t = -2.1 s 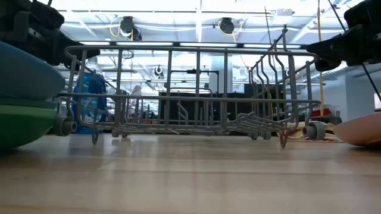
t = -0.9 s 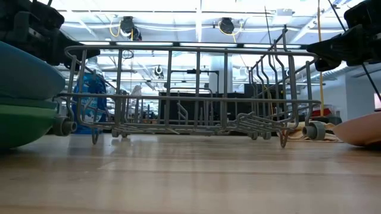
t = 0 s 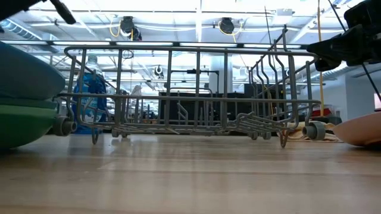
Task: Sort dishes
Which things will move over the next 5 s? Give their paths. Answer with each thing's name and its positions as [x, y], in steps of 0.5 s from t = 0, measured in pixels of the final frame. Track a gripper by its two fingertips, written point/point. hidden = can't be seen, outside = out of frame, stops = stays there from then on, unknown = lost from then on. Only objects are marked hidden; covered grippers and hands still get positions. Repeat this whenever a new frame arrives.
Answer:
blue plate: [21, 75] [21, 75] [21, 75] [21, 75] [20, 74] [19, 73] [18, 72] [18, 74] [17, 83] stops
robot's left gripper: outside outside [42, 30]/[32, 17] [4, 56]/outside outside outside outside outside outside outside outside
robot's right gripper: [308, 48]/[307, 48] [308, 48]/[307, 48] outside outside outside outside outside stops

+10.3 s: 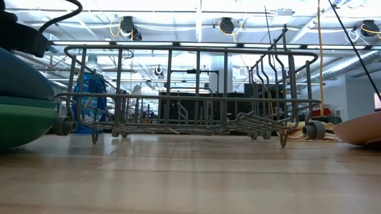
blue plate: [15, 78] [15, 78] [16, 83] [16, 86] [16, 86] [16, 86] [16, 86] [16, 86] [16, 86] [7, 80] [25, 39]
robot's left gripper: outside outside outside [12, 77]/[12, 77] outside outside outside outside outside outside outside

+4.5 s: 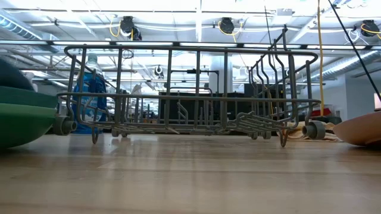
blue plate: [6, 79] [27, 36] [57, 8] [71, 4] [81, 5] [103, 3] [128, 1] [141, 5] [136, 16] [131, 28] [127, 45]

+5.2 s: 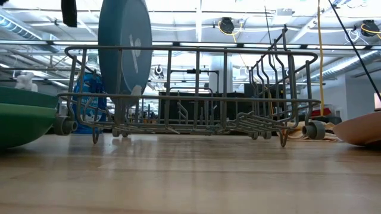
blue plate: [125, 51] [127, 60] [122, 60] [116, 60] [113, 61] [113, 62] [113, 63] [111, 65] [108, 67] stops
robot's left gripper: outside outside [116, 3]/outside [104, 6]/outside [95, 9]/[95, 1] [93, 15]/outside [87, 14]/outside outside outside outside outside

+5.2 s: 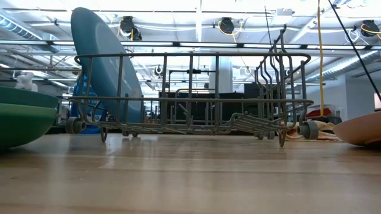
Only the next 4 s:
dark green plate: [19, 103] [19, 103] [26, 103] [21, 56] [73, 36] [124, 15] [161, 10] [158, 31] [148, 45]
light green plate: [18, 125] [18, 125] [26, 124] stops

